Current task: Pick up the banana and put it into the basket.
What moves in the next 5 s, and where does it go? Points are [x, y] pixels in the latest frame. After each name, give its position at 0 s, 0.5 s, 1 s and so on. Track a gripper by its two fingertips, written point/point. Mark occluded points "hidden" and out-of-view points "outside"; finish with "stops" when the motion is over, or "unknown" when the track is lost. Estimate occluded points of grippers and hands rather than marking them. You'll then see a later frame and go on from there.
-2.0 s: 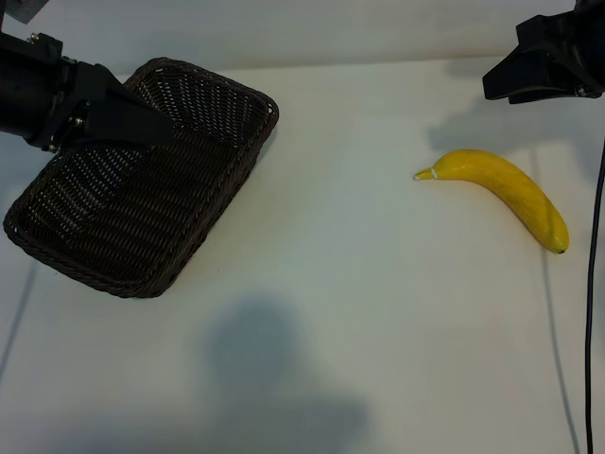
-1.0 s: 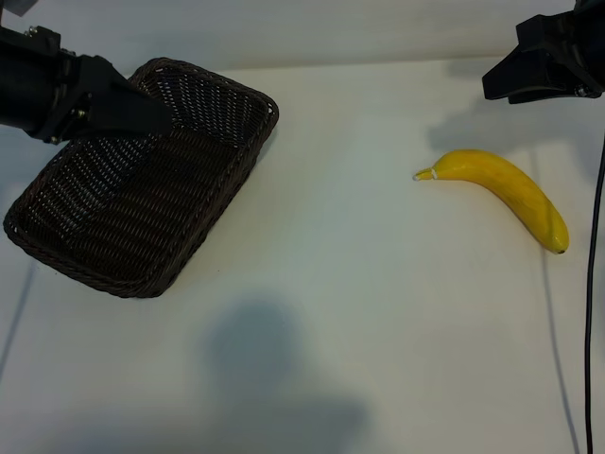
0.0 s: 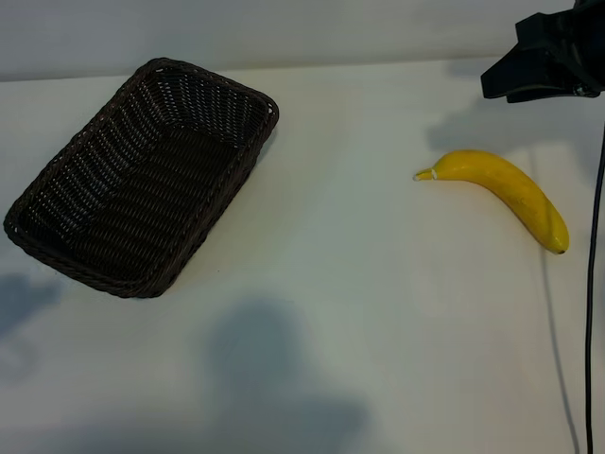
robot's left gripper: outside outside outside outside outside [9, 259]/[30, 226] [14, 265]/[35, 233] [15, 266]/[34, 233] [16, 273]/[35, 241] [23, 265]/[41, 233] [56, 260]/[69, 235]

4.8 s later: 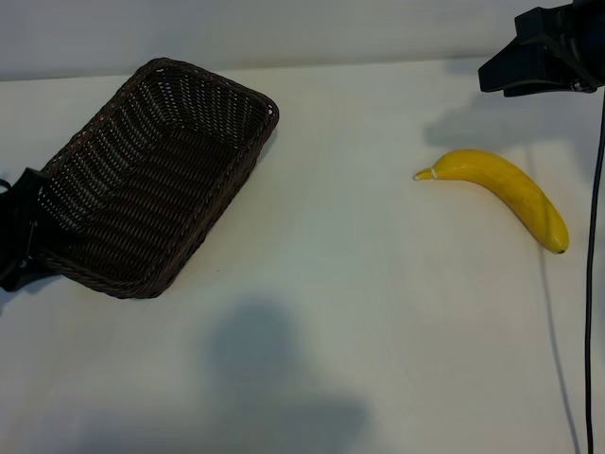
dark brown wicker basket: [144, 178] [152, 175] [180, 133] [167, 150] [212, 160] [274, 162] [294, 165] [297, 175] [299, 180] stops
robot's left gripper: [53, 271]/[70, 241] [57, 256]/[68, 237] [77, 192]/[88, 174] [6, 193]/[26, 181] [100, 134]/[120, 127] [162, 154]/[180, 150] [183, 151]/[199, 146] [189, 165]/[205, 160] [194, 169]/[210, 165] [194, 168]/[209, 164] [190, 171]/[216, 164]

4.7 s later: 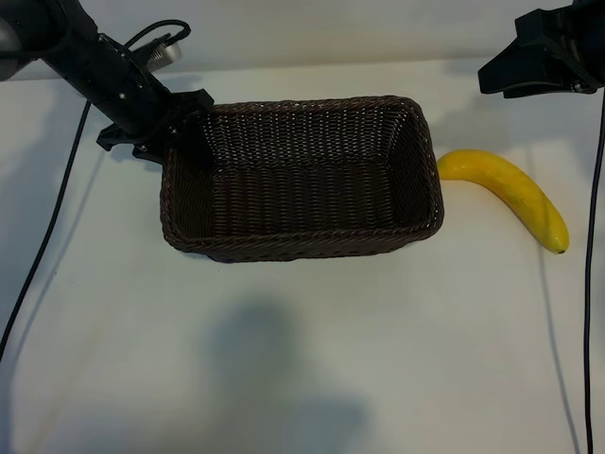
robot's left gripper: [193, 168]/[212, 162] [186, 165]/[212, 157] [141, 105]/[170, 98] [161, 123]/[188, 113] [180, 125]/[203, 113] [174, 124]/[198, 114] [177, 118]/[200, 109] [195, 98]/[215, 87] [196, 99]/[216, 88] [198, 95]/[218, 84] [199, 94]/[219, 82]
robot's right gripper: [482, 82]/[504, 87] [482, 82]/[504, 87] [482, 82]/[504, 87] [482, 82]/[503, 87] [482, 83]/[503, 87] [554, 55]/[583, 52] [506, 116]/[530, 113] [497, 163]/[519, 157] [494, 176]/[516, 168] [484, 197]/[516, 185] [491, 198]/[523, 185]

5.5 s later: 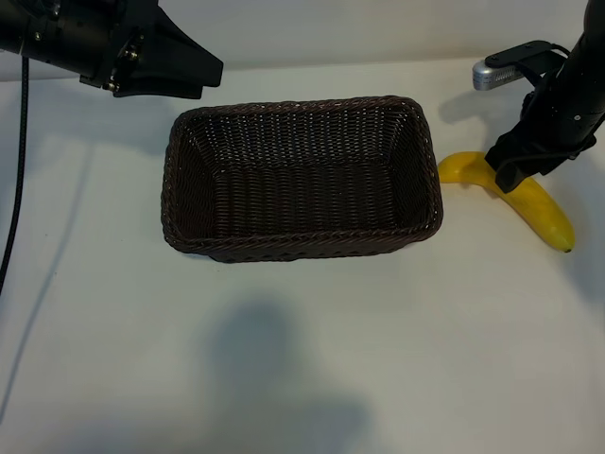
yellow banana: [510, 189] [510, 189] [509, 173] [520, 116] [395, 122] [371, 122] [340, 119] [326, 152] [324, 185] stops
robot's left gripper: [203, 87]/[222, 74] [204, 85]/[222, 73] [205, 83]/[223, 71] [210, 76]/[227, 62] [210, 76]/[227, 62] [211, 75]/[228, 61] [211, 75]/[228, 60] [211, 75]/[228, 60] [211, 75]/[228, 60] [208, 51]/[225, 35] [200, 56]/[219, 42]
robot's right gripper: [504, 186]/[537, 170] [497, 200]/[528, 186] [502, 201]/[525, 191] [522, 132]/[549, 125] [394, 139]/[418, 127] [374, 149]/[395, 133] [335, 136]/[359, 125] [329, 144]/[353, 131] [336, 100]/[365, 88] [447, 28]/[476, 25] [461, 65]/[484, 67]

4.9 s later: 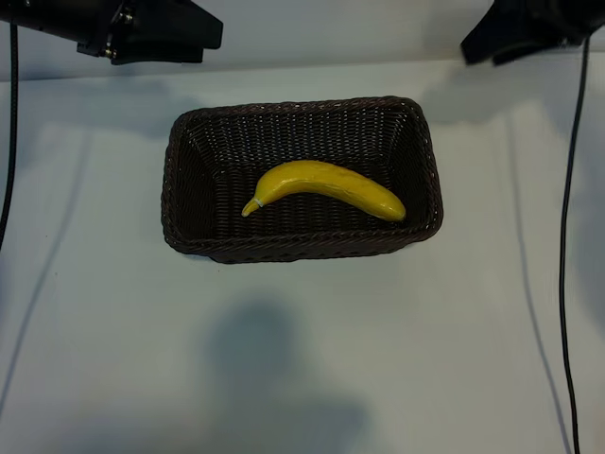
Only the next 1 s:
robot's left gripper: [203, 51]/[221, 36] [205, 84]/[226, 73] [212, 115]/[234, 105]
robot's right gripper: [467, 53]/[492, 55] [448, 77]/[469, 79] [443, 73]/[464, 77]

